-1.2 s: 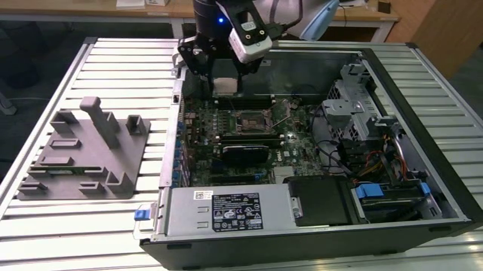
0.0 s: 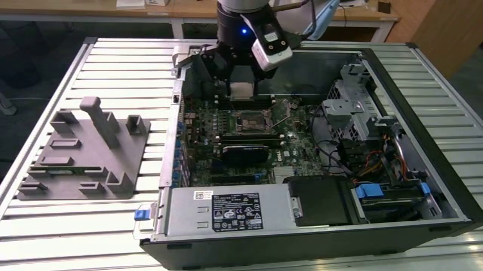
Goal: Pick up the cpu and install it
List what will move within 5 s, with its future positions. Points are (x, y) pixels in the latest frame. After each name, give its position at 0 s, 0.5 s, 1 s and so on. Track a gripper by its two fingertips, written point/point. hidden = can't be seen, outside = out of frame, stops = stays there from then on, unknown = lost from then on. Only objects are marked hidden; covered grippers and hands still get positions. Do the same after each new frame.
silver square CPU: (241, 90) (244, 92) (247, 94) (249, 95) (252, 97) (253, 99) (253, 100) (253, 102) stops
gripper: (252, 92)/(229, 93) (256, 94)/(234, 94) (259, 95)/(238, 95) (261, 97)/(240, 97) (262, 99)/(241, 99) (263, 101)/(242, 101) (262, 102)/(242, 103) (262, 104)/(242, 104) stops

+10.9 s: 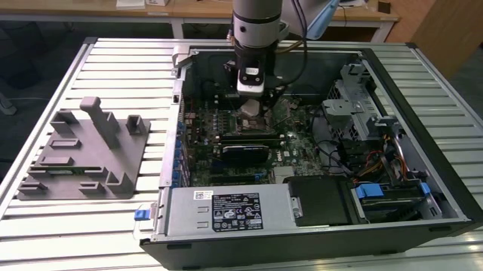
gripper: (261, 114)/(245, 105) (260, 115)/(245, 105) (260, 116)/(246, 105) (259, 116)/(247, 105) (258, 117)/(247, 105) (257, 118)/(248, 105) (256, 118)/(249, 105) (255, 119)/(249, 105) stops

